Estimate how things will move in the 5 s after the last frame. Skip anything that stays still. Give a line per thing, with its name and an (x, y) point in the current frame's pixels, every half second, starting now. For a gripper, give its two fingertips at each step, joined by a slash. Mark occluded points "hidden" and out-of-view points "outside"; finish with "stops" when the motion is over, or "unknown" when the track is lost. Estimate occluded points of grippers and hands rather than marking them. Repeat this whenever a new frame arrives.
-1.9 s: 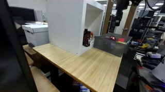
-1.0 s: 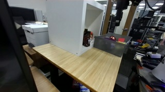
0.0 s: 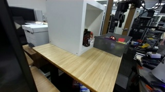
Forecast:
gripper: (120, 28)/(116, 27) (119, 30)/(113, 29) (119, 34)/(112, 33) (119, 37)/(111, 36) (120, 40)/(112, 39) (120, 42)/(112, 42) (118, 42)/(110, 42) (117, 41)/(109, 41) (115, 42)/(108, 42) (114, 44)/(107, 44) (112, 45)/(109, 45)

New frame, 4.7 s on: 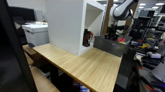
tin can with blue label: (112, 45) (112, 45) (112, 44) (114, 41) (114, 39) (113, 37) (111, 34) (109, 33) (107, 32) (105, 32) (104, 31)
gripper: (113, 44)/(108, 44) (112, 45)/(109, 45) (112, 43)/(109, 43) (114, 41)/(111, 41) (115, 38)/(112, 38) (113, 35)/(111, 36) (111, 33)/(108, 33) (108, 31)/(106, 31) (107, 31)/(105, 31) (104, 31)/(103, 32) (103, 29)/(102, 30)

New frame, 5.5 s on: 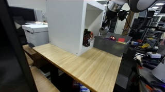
tin can with blue label: (104, 31) (105, 32) (105, 33) (105, 32) (106, 31) (106, 31) (107, 32) (108, 35) stops
gripper: (104, 28)/(102, 30) (105, 30)/(103, 32) (105, 31)/(103, 33) (105, 31)/(104, 32) (105, 29)/(104, 31) (106, 29)/(105, 31) (106, 29)/(105, 31) (108, 33)/(107, 35) (108, 31)/(107, 31) (109, 31)/(108, 32) (108, 33)/(107, 34)

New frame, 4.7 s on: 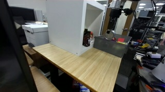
tin can with blue label: (110, 35) (108, 37) (106, 39) (106, 40) (106, 42) (107, 41) (108, 41) (108, 41) stops
gripper: (109, 33)/(108, 33) (107, 34)/(106, 35) (105, 37)/(104, 37) (106, 39)/(105, 40) (106, 40)/(105, 40) (106, 40)/(105, 40) (107, 39)/(106, 40) (108, 39)/(106, 40) stops

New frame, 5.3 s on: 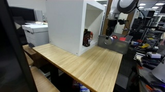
tin can with blue label: (109, 41) (107, 41) (105, 41) (104, 39) (104, 38) (103, 37) (103, 35) (102, 35) (101, 34) (101, 33) (100, 33)
gripper: (108, 39)/(107, 39) (107, 39)/(106, 40) (105, 39)/(104, 40) (103, 37)/(103, 39) (102, 35)/(102, 37) (102, 34)/(101, 36) (102, 33)/(101, 36) (101, 33)/(101, 36) (101, 33)/(100, 35) (100, 31)/(99, 33) (99, 31)/(99, 33)

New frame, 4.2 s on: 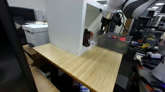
tin can with blue label: (101, 34) (100, 33) (99, 33) (98, 32) (98, 30) stops
gripper: (100, 32)/(100, 34) (99, 31)/(99, 33) (99, 31)/(98, 33) (98, 30)/(97, 32) (97, 28)/(96, 31) (98, 28)/(97, 30) (98, 29)/(97, 32) stops

